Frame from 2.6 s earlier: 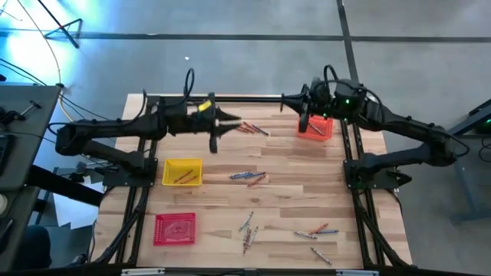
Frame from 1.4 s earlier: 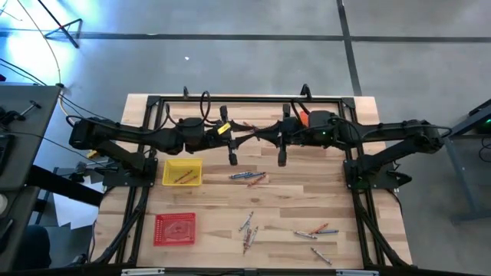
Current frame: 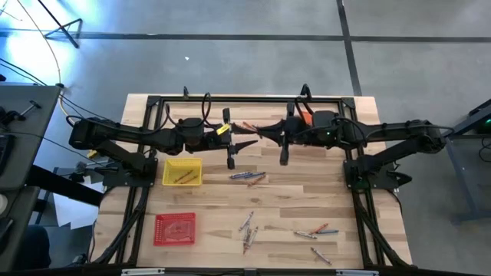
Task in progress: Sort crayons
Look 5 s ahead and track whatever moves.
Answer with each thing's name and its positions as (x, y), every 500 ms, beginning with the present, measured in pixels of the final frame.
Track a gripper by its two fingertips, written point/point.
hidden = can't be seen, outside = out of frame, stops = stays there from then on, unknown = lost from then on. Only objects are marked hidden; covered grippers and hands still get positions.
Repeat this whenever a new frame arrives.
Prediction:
dark blue crayon: (259, 133) (258, 133) (258, 134) (258, 135) (251, 136) (236, 143) hidden hidden hidden hidden hidden
robot's left gripper: (257, 133)/(258, 140) (263, 135)/(264, 146) (267, 134)/(268, 140) (267, 136)/(267, 136) (265, 136)/(265, 136) (224, 175)/(224, 176) (198, 220)/(198, 220) (179, 225)/(180, 226) (177, 225)/(178, 225) (176, 225)/(178, 226) (179, 227)/(183, 230)
robot's right gripper: (259, 131)/(259, 131) (258, 131)/(258, 131) (258, 133)/(258, 133) (258, 133)/(258, 133) (276, 133)/(278, 122) (293, 149)/(297, 140) (289, 159)/(293, 151) stops

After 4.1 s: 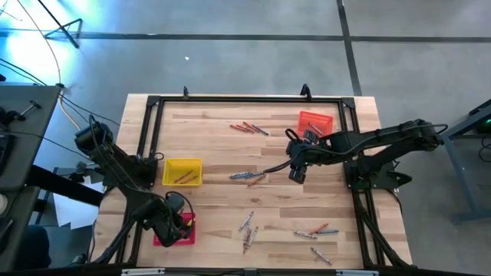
orange crayon: (319, 229) (319, 229) (319, 229) (319, 229) (319, 229) hidden hidden hidden hidden (328, 198) (333, 190)
robot's left gripper: (177, 225)/(178, 226) (175, 225)/(178, 227) (185, 226)/(189, 229) (224, 196)/(227, 199) (231, 168)/(234, 172) (238, 168)/(240, 172) (241, 173)/(243, 177) (241, 175)/(243, 179) (241, 176)/(242, 180) (241, 181)/(242, 185) (268, 197)/(269, 202)
robot's right gripper: (288, 162)/(291, 153) (288, 162)/(291, 153) (290, 162)/(294, 153) (306, 170)/(310, 162) (324, 203)/(329, 195) (325, 239)/(330, 230) (332, 238)/(335, 229) (330, 237)/(332, 228) (333, 237)/(333, 237) (320, 227)/(320, 227) (294, 198)/(294, 198)

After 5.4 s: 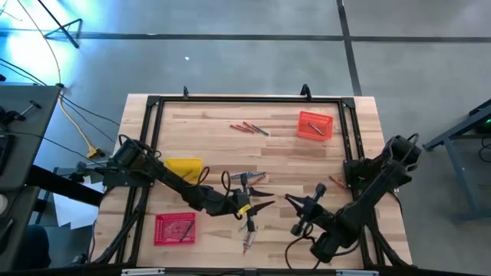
blue crayon: (287, 197) (278, 198) (272, 200) (272, 200) (271, 201) (256, 198) hidden hidden hidden hidden (177, 235)
robot's left gripper: (274, 196)/(275, 202) (275, 196)/(276, 202) (275, 198)/(276, 208) (276, 198)/(276, 203) (277, 199)/(277, 200) (267, 193)/(267, 193) (206, 210)/(206, 210) (175, 220)/(176, 221) (171, 222)/(174, 224) (193, 226)/(195, 229) (230, 216)/(231, 220)
robot's right gripper: (287, 196)/(287, 196) (278, 197)/(278, 197) (273, 199)/(273, 199) (271, 200)/(271, 200) (271, 202)/(272, 200) (280, 217)/(282, 209) (287, 213)/(289, 205) (285, 207)/(287, 200) (286, 207)/(288, 200) (302, 215)/(305, 209) (310, 232)/(313, 226)

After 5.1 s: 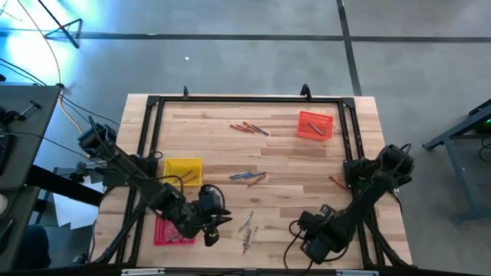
gray crayon: (305, 235) hidden hidden hidden hidden (300, 147) hidden hidden hidden hidden hidden
robot's left gripper: (231, 214)/(232, 218) (233, 212)/(234, 217) (233, 213)/(234, 217) (234, 212)/(234, 216) (235, 211)/(236, 215) (238, 195)/(238, 200) (238, 171)/(240, 175) (239, 152)/(241, 156) (232, 145)/(234, 148) (227, 142)/(230, 146) (227, 142)/(230, 146)
robot's right gripper: (309, 233)/(312, 227) (303, 238)/(306, 232) (303, 237)/(305, 232) (308, 234)/(308, 234) (307, 204)/(307, 204) (303, 155)/(303, 155) (305, 132)/(305, 132) (318, 113)/(318, 113) (313, 113)/(313, 113) (312, 123)/(312, 123) (313, 124)/(314, 122)

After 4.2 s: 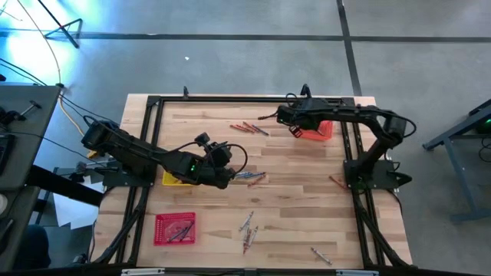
robot's right gripper: (312, 118)/(312, 118) (312, 124)/(313, 123) (313, 124)/(315, 122) (321, 144)/(323, 141) (326, 172)/(328, 169) (337, 184)/(339, 182) (333, 181)/(339, 177) (323, 179)/(329, 174) (330, 180)/(335, 175) (332, 185)/(335, 181) (331, 184)/(331, 184)

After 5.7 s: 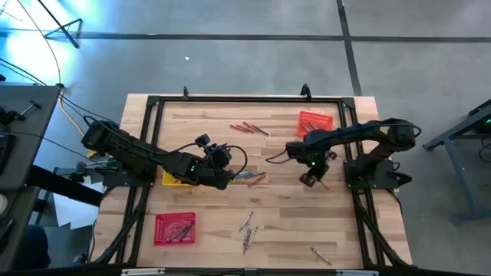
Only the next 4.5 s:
orange crayon: (322, 183) hidden hidden (279, 150) (273, 151) (269, 151) (266, 151) (265, 151) (265, 151) (226, 138)
robot's left gripper: (227, 144)/(230, 148) (228, 146)/(230, 149) (244, 138)/(247, 142) (260, 146)/(263, 154) (263, 144)/(266, 156) (264, 145)/(268, 157) (265, 140)/(269, 151) (268, 149)/(268, 150) (268, 150)/(268, 150) (228, 135)/(228, 136)
robot's right gripper: (319, 180)/(319, 180) (287, 161)/(287, 161) (281, 146)/(281, 146) (280, 148)/(280, 148) (275, 148)/(275, 147) (269, 150)/(269, 149) (268, 151)/(268, 150) (268, 150)/(268, 150) (269, 154)/(270, 148) (289, 149)/(292, 142)

